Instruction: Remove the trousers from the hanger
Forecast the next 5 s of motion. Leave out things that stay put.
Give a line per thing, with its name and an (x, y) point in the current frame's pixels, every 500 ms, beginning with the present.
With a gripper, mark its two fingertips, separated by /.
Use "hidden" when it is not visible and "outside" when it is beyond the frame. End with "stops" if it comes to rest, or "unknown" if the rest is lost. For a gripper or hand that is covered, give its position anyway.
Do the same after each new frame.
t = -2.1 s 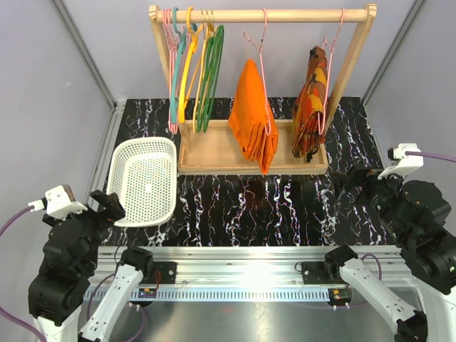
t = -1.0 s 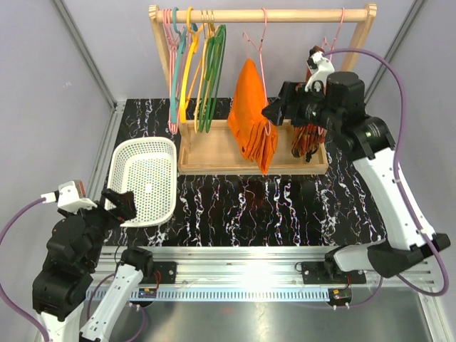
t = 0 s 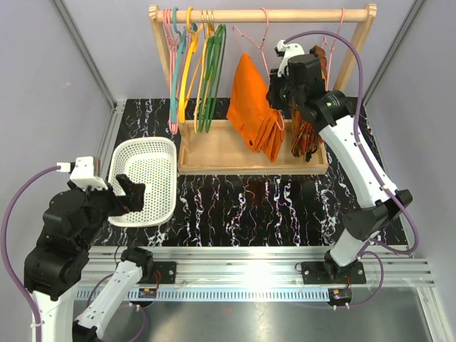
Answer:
orange trousers: (255, 109) (264, 114) (266, 117) (267, 119) (280, 127) (279, 170) (270, 174) (278, 172) (274, 169) (278, 166) (275, 165)
pink wire hanger: (261, 71) (266, 69) (268, 67) (271, 66) (284, 75) (280, 120) (277, 129) (281, 129) (280, 125) stops
robot's left gripper: (113, 186)/(144, 184) (128, 182)/(156, 189) (137, 168)/(162, 186) (142, 148)/(167, 164) (137, 138)/(166, 148) (176, 164)/(201, 178) (236, 197)/(261, 217) (258, 179)/(286, 195) (264, 177)/(288, 191) (265, 177)/(286, 190) (263, 170)/(281, 180)
robot's right gripper: (268, 97)/(272, 97) (267, 97)/(267, 97) (271, 88)/(271, 88) (272, 83)/(272, 83) (289, 92)/(289, 92) (278, 145)/(278, 145) (279, 148)/(279, 148) (281, 147)/(281, 147) stops

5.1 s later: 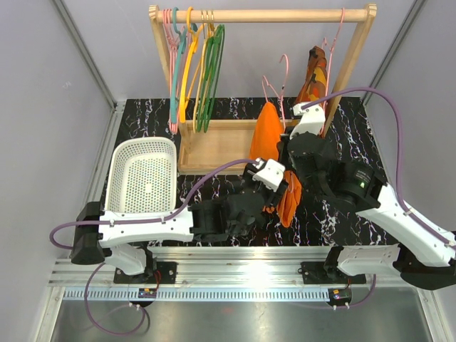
orange trousers: (274, 165) (271, 163) (271, 163) (268, 161) (269, 163) (269, 169) (265, 175) (261, 174) (268, 167) (268, 163) (275, 160)
pink wire hanger: (279, 123) (278, 122) (274, 122) (273, 122) (275, 128) (276, 138) (281, 144) (287, 146) (283, 130) (277, 123) (281, 121)
robot's left gripper: (262, 168)/(280, 178) (258, 165)/(277, 175) (257, 163)/(278, 175) (264, 164)/(274, 168) (269, 163)/(270, 163) (261, 158)/(261, 159) (256, 142)/(256, 142) (238, 140)/(239, 141) (245, 167)/(246, 168) (254, 179)/(254, 180) (263, 173)/(285, 193)
robot's right gripper: (280, 143)/(280, 143) (280, 140)/(280, 140) (277, 142)/(277, 142) (275, 142)/(275, 142) (277, 142)/(277, 142) (281, 156)/(281, 156) (287, 171)/(287, 171) (289, 167)/(289, 167) (277, 144)/(277, 144) (279, 146)/(279, 146) (285, 140)/(285, 140)

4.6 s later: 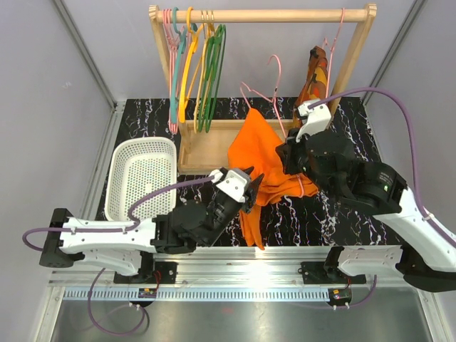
orange trousers: (266, 170) (278, 157) (278, 155) (276, 155) (275, 153) (272, 152) (259, 165) (220, 160) (182, 177) (157, 185) (145, 178)
pink wire hanger: (274, 127) (284, 118) (283, 117) (281, 116) (280, 115) (280, 115) (286, 129) (290, 140) (291, 137) (288, 134) (283, 131)
robot's left gripper: (254, 168)/(262, 174) (267, 172)/(293, 196) (270, 173)/(296, 197) (268, 174)/(296, 197) (263, 164)/(292, 179) (270, 166)/(273, 167) (236, 145)/(240, 146) (196, 124)/(199, 126) (145, 150)/(149, 151) (119, 153)/(123, 154) (115, 147)/(119, 148)
robot's right gripper: (279, 147)/(279, 147) (285, 140)/(285, 140) (284, 139)/(284, 139) (282, 138)/(282, 138) (281, 138)/(281, 138) (280, 137)/(280, 137) (290, 156)/(290, 156) (291, 163)/(291, 163) (294, 158)/(294, 158) (291, 156)/(291, 156) (284, 153)/(284, 153)

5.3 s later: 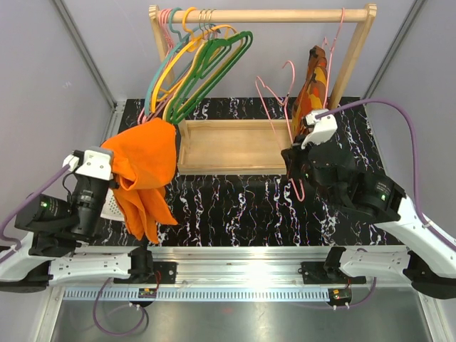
orange trousers: (140, 174) (130, 174) (128, 182) (175, 181) (192, 178) (159, 172) (149, 155) (136, 152) (134, 158) (130, 166) (126, 174)
pink wire hanger: (282, 129) (279, 126) (270, 128) (279, 126) (296, 120) (292, 121) (289, 124) (284, 128) (278, 133) (274, 139) (272, 143)
robot's left gripper: (109, 141)/(114, 143) (98, 144)/(102, 145) (98, 146)/(102, 147) (160, 136)/(163, 138) (156, 143)/(160, 145) (139, 129)/(142, 130) (103, 113)/(107, 114) (94, 107)/(98, 107) (100, 129)/(103, 128) (102, 146)/(109, 145) (100, 169)/(122, 167)
robot's right gripper: (284, 151)/(284, 151) (281, 149)/(281, 149) (273, 149)/(273, 149) (281, 148)/(281, 148) (299, 144)/(299, 144) (292, 145)/(292, 145) (293, 146)/(293, 146) (286, 151)/(286, 151) (286, 154)/(286, 154) (278, 160)/(278, 160) (278, 163)/(278, 163)

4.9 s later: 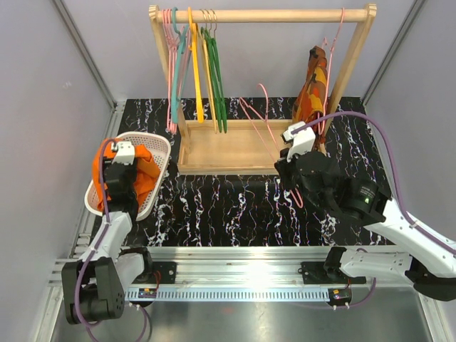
orange trousers: (125, 175) (127, 174) (130, 175) (130, 175) (132, 169) (135, 156) (129, 170) (130, 171) (131, 173) (128, 176) (126, 175)
pink wire hanger: (271, 143) (274, 142) (273, 142) (271, 144) (269, 145) (266, 146) (266, 147) (265, 148) (263, 148) (266, 140) (276, 134)
white perforated basket: (128, 176) (128, 176) (128, 176) (128, 176) (128, 176) (128, 177) (127, 177) (125, 177) (125, 177) (122, 177) (117, 177)
robot's left gripper: (104, 166)/(122, 165) (69, 182)/(97, 168) (75, 178)/(103, 167) (99, 170)/(100, 170) (115, 135)/(115, 135) (112, 140)/(113, 140) (88, 181)/(93, 178) (71, 194)/(90, 172) (98, 143)/(124, 131) (116, 175)/(134, 168) (106, 170)/(127, 157)
robot's right gripper: (277, 163)/(277, 163) (279, 163)/(279, 163) (279, 163)/(279, 163) (277, 165)/(277, 165) (277, 166)/(277, 166) (271, 168)/(271, 168) (274, 168)/(274, 168) (274, 168)/(274, 168) (272, 168)/(272, 168) (273, 162)/(273, 162) (283, 156)/(283, 156)

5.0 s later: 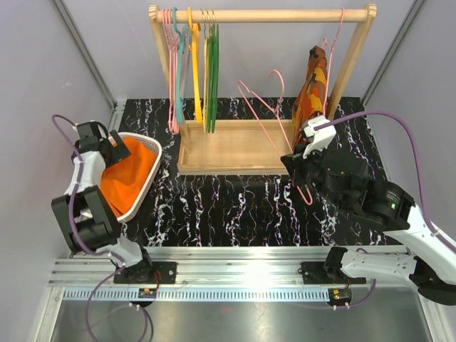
pink wire hanger: (277, 133) (275, 133) (276, 129) (284, 120) (290, 107) (293, 81) (287, 66) (284, 68) (282, 70) stops
robot's left gripper: (105, 168)/(126, 155) (94, 200)/(109, 181) (103, 203)/(115, 187) (85, 168)/(105, 147) (89, 172)/(122, 164) (81, 200)/(116, 194) (84, 204)/(118, 197) (81, 203)/(117, 197) (87, 204)/(122, 200) (98, 202)/(131, 199) (97, 200)/(130, 197)
robot's right gripper: (284, 156)/(284, 156) (281, 156)/(281, 156) (276, 153)/(276, 153) (287, 138)/(287, 138) (292, 131)/(292, 131) (294, 101)/(294, 101) (286, 90)/(286, 90) (280, 102)/(310, 101) (333, 158)/(364, 157) (336, 176)/(368, 177) (333, 171)/(366, 172)

